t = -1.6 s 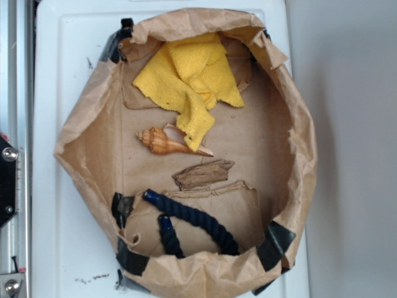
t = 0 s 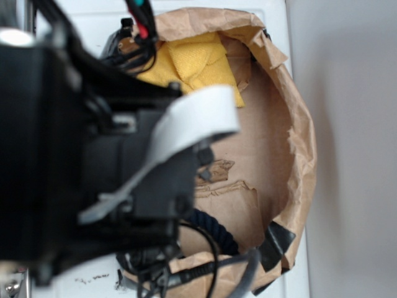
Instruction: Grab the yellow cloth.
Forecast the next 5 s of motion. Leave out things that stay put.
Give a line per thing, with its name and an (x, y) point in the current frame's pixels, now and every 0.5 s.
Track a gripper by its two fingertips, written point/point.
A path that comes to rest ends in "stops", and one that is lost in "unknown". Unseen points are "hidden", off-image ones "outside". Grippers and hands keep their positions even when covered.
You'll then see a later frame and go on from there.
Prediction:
black robot gripper: (158, 133)/(164, 214) (181, 97)/(199, 167) (222, 93)/(242, 145) (227, 61)/(249, 105) (219, 58)/(243, 102) (192, 59)/(222, 104) (172, 64)/(210, 102) (174, 56)/(214, 90) (176, 60)/(213, 87) (185, 69)/(205, 83) (188, 73)/(202, 83)

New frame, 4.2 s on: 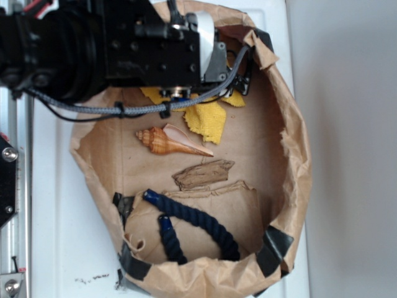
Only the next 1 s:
black robot gripper: (179, 63)/(211, 85) (187, 72)/(203, 83) (188, 74)/(201, 83)

